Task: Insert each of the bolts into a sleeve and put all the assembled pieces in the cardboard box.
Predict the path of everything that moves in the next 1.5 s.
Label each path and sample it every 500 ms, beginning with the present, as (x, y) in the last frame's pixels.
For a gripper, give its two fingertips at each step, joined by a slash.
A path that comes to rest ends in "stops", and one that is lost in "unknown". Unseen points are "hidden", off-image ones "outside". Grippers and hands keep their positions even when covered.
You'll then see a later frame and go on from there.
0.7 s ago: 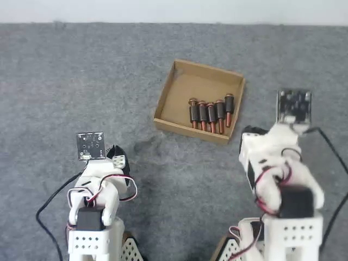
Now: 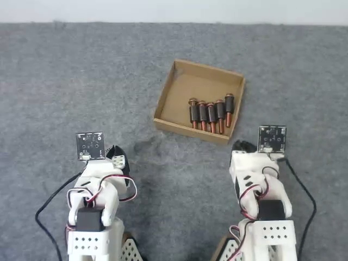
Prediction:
right gripper: (240, 142)/(237, 144) (238, 158)/(235, 160) (240, 173)/(237, 175) (245, 177)/(241, 179)

